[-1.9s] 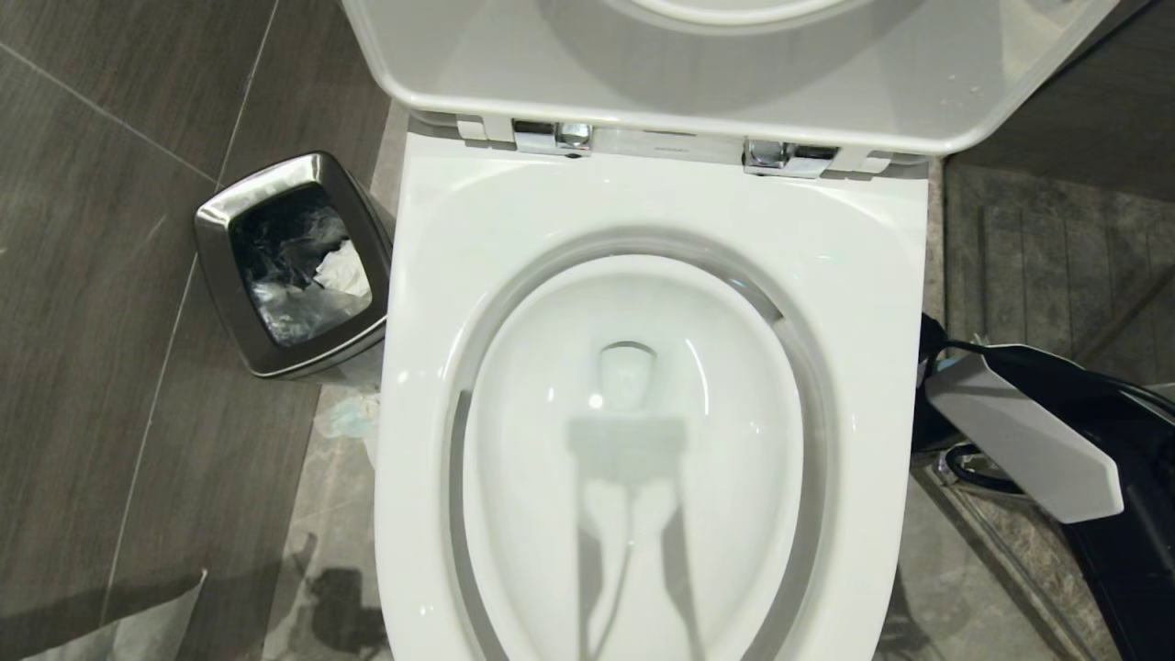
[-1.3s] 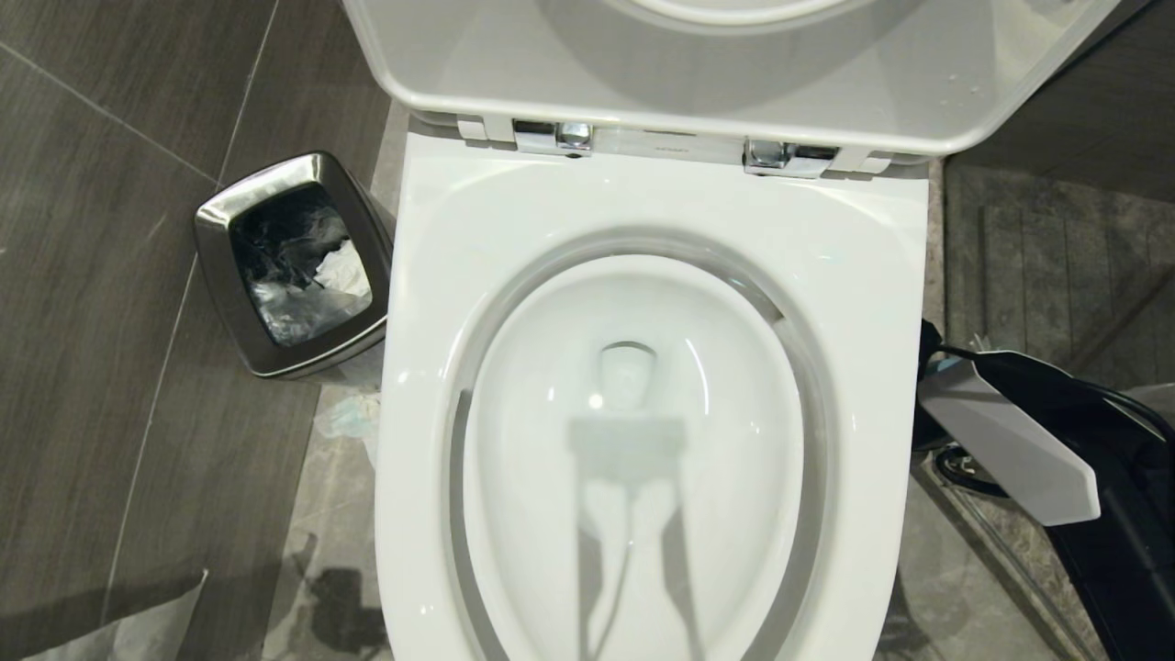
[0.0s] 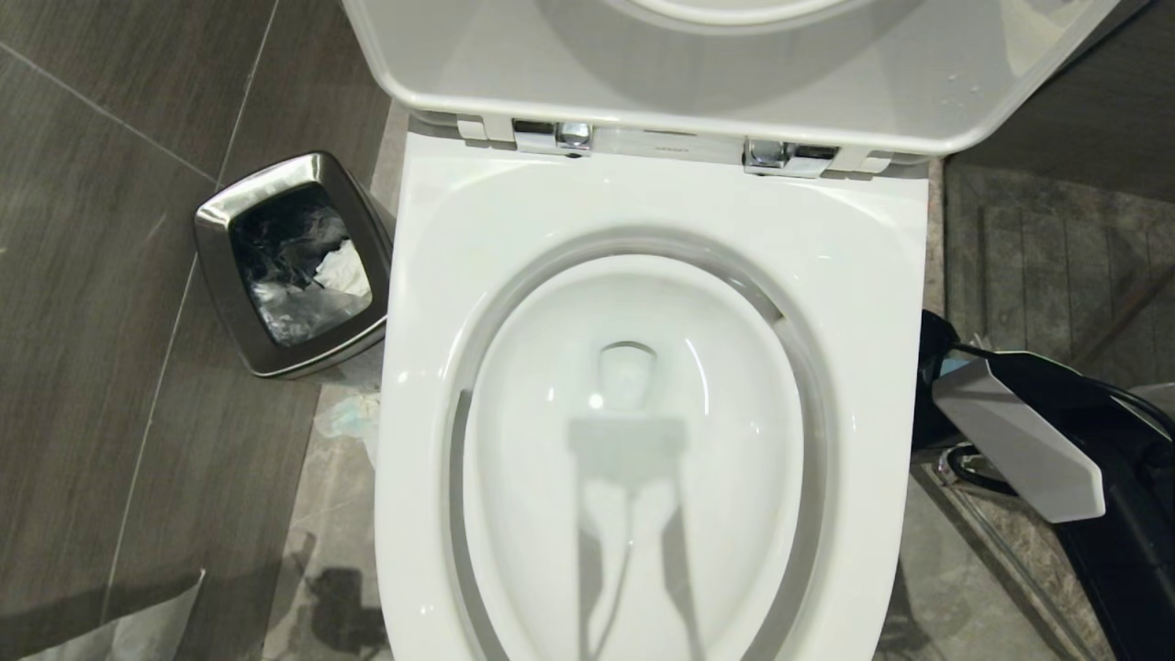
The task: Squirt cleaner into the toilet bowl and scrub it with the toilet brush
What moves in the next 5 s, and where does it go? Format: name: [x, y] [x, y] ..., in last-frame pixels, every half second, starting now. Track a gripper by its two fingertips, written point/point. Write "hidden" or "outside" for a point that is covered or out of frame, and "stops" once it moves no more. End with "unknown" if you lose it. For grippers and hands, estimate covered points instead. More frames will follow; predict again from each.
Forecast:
robot's right gripper: [793, 265]/[863, 258] [795, 245]/[865, 239] [795, 239]/[865, 233] [789, 242]/[858, 234] [790, 240]/[859, 232] [790, 235]/[859, 226] [789, 236]/[859, 227] [789, 239]/[858, 231] [789, 240]/[858, 231] [804, 235]/[845, 230] [812, 233]/[847, 229]

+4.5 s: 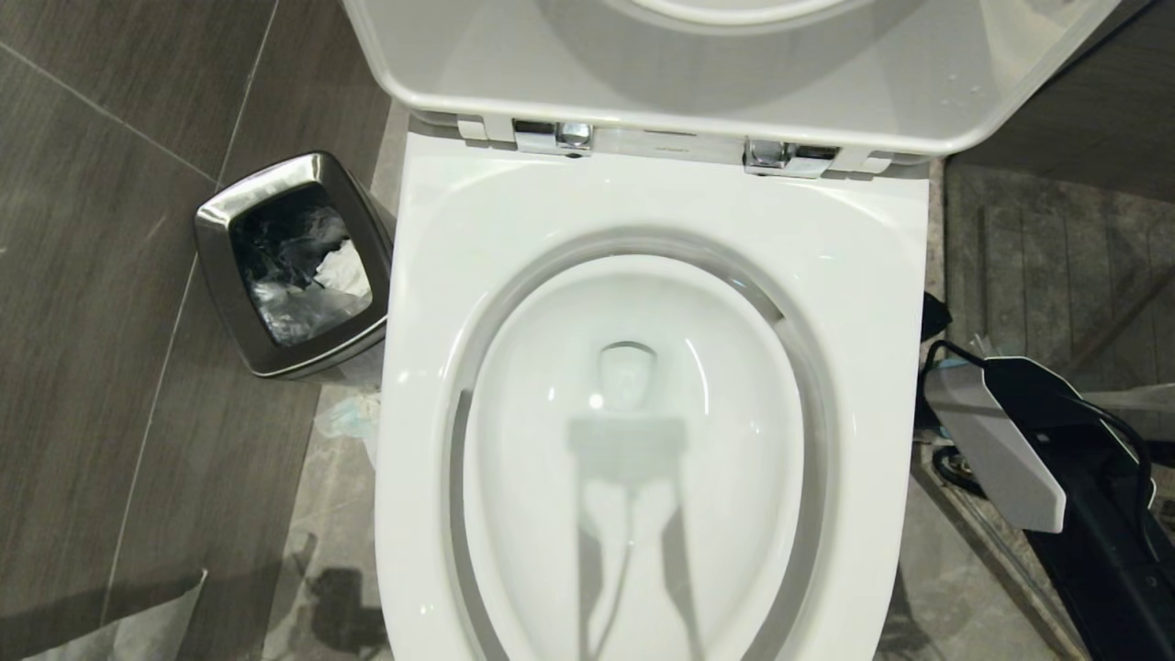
white cleaner bottle with orange cap: hidden hidden hidden [904, 232] [967, 171] [1041, 103] [1092, 69] [1137, 136] hidden hidden hidden
robot's right gripper: [803, 236]/[846, 230] [811, 233]/[846, 229] [831, 224]/[868, 222] [855, 189]/[895, 188] [900, 140]/[947, 138] [987, 68]/[1047, 65] outside outside outside outside outside

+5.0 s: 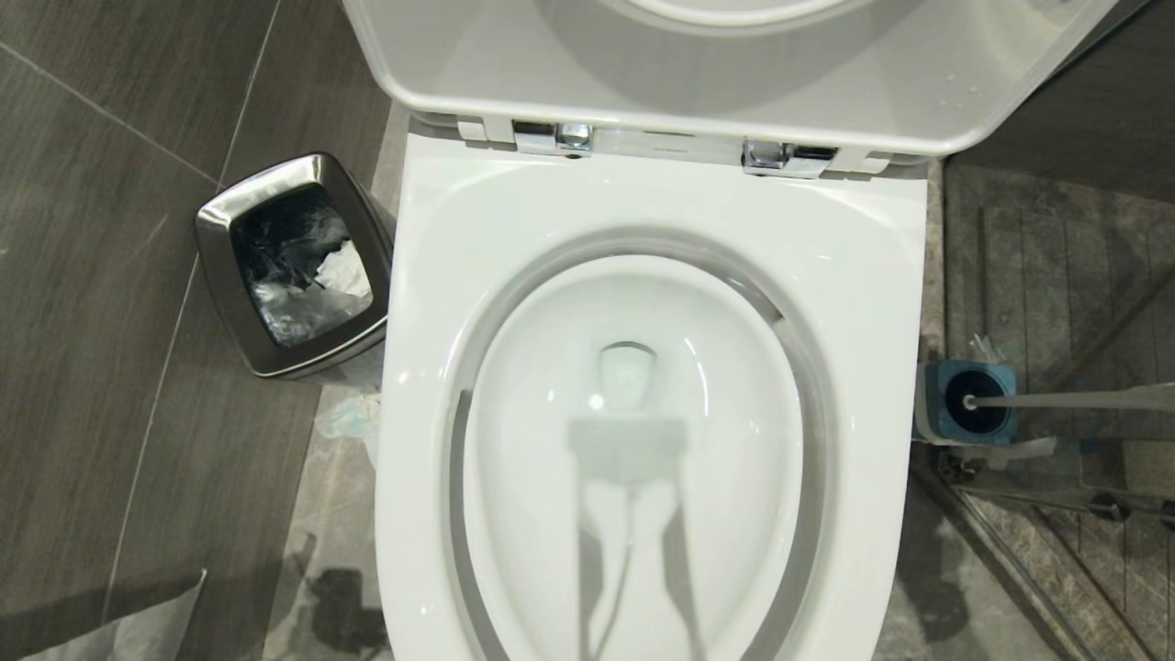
white cleaner bottle with orange cap: hidden hidden hidden hidden hidden hidden hidden hidden [1161, 262] [1098, 182] [988, 132]
robot's right gripper: outside outside outside outside outside outside outside outside outside [1126, 83]/outside [952, 131]/[1037, 101]

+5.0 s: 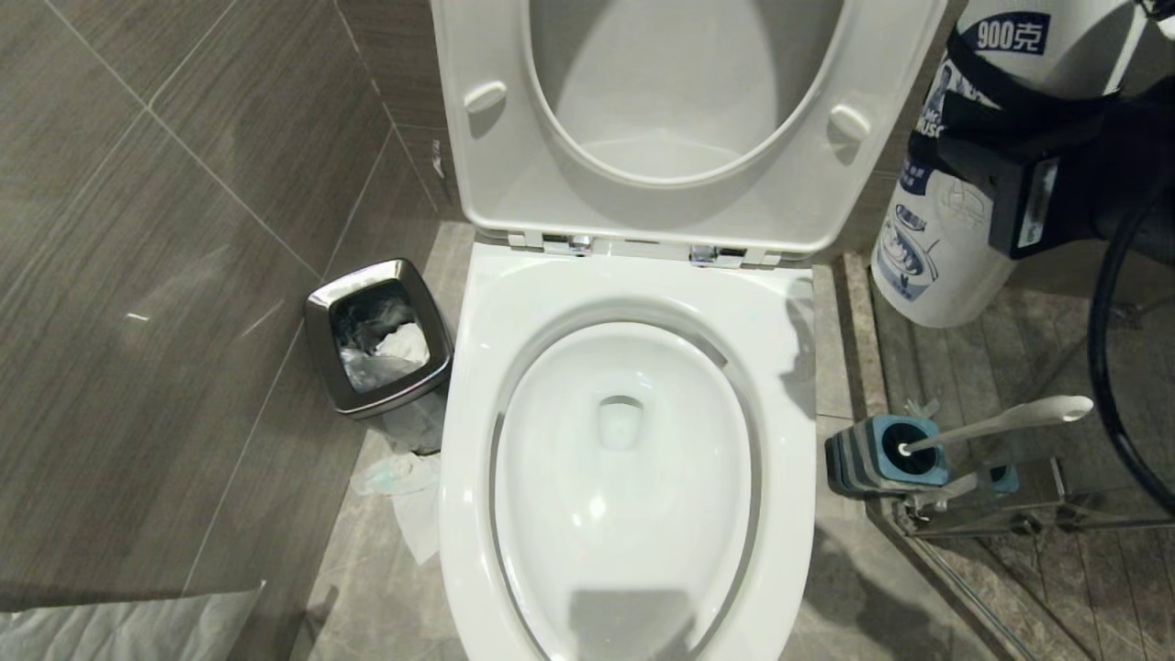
white cleaner bottle with orange cap: [988, 132] [980, 139] [973, 125] [984, 127] [996, 130] [1006, 131] [1012, 120] [992, 99] [955, 93] [928, 103] [909, 99]
robot's right gripper: [952, 131]/[1037, 101] [936, 155]/[1019, 108] [939, 169]/[1012, 94] [985, 178]/[1046, 88] [1006, 131]/[1068, 31] [981, 163]/[1025, 70] [976, 167]/[1006, 77] [967, 128]/[992, 37] [930, 121]/[947, 32] [908, 127]/[921, 41] [891, 110]/[909, 19]

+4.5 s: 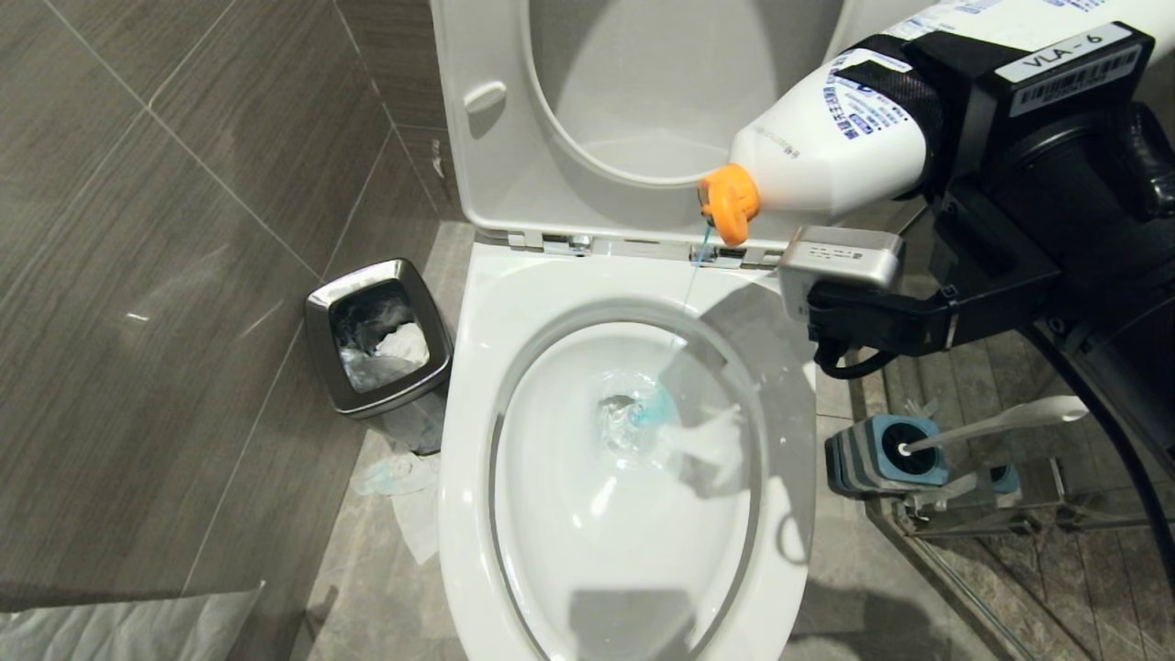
white cleaner bottle with orange cap: [929, 103] [910, 99] [891, 96] [918, 87] [890, 101] [899, 128] [929, 157] [1004, 163] [1096, 159] [1171, 185] hidden
robot's right gripper: [909, 127]/[922, 41] [892, 111]/[909, 21] [855, 126]/[875, 39] [882, 115]/[923, 20] [867, 166]/[932, 77] [849, 186]/[935, 115] [874, 158]/[979, 104] [937, 122]/[1052, 69] [1057, 44]/outside outside outside

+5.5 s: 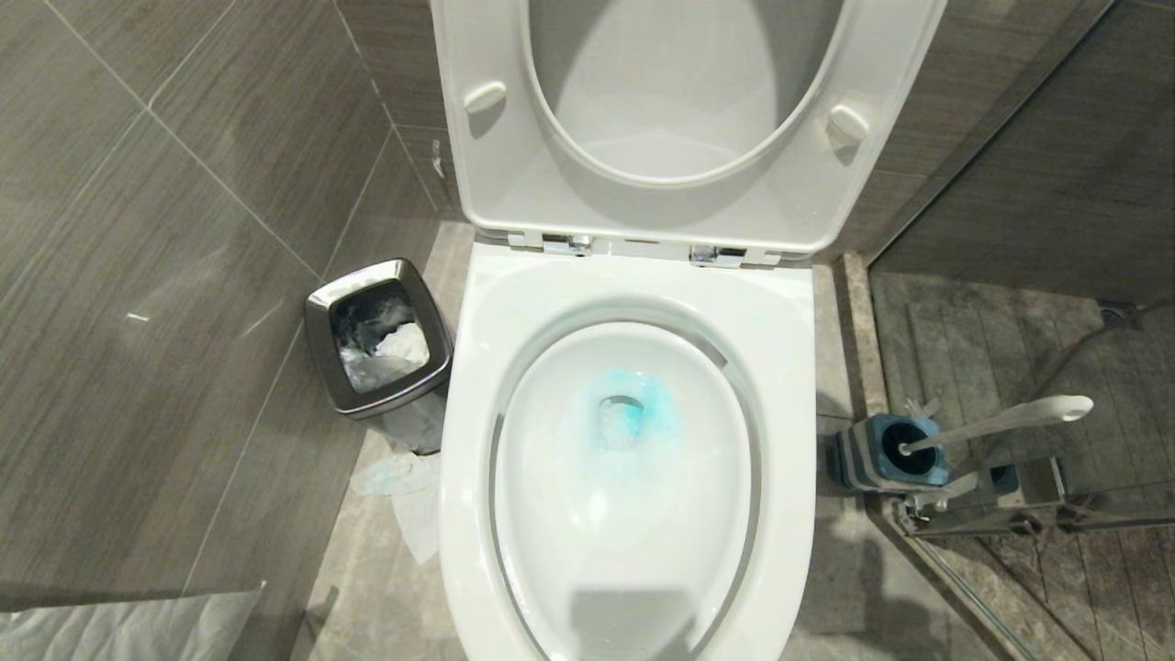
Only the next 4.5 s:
white cleaner bottle with orange cap: hidden hidden hidden hidden hidden hidden hidden [1112, 160] [1096, 194] [1080, 231]
robot's right gripper: outside outside outside outside outside outside [1152, 76]/outside [1135, 104]/outside [1123, 145]/outside [1080, 223]/[1146, 224]

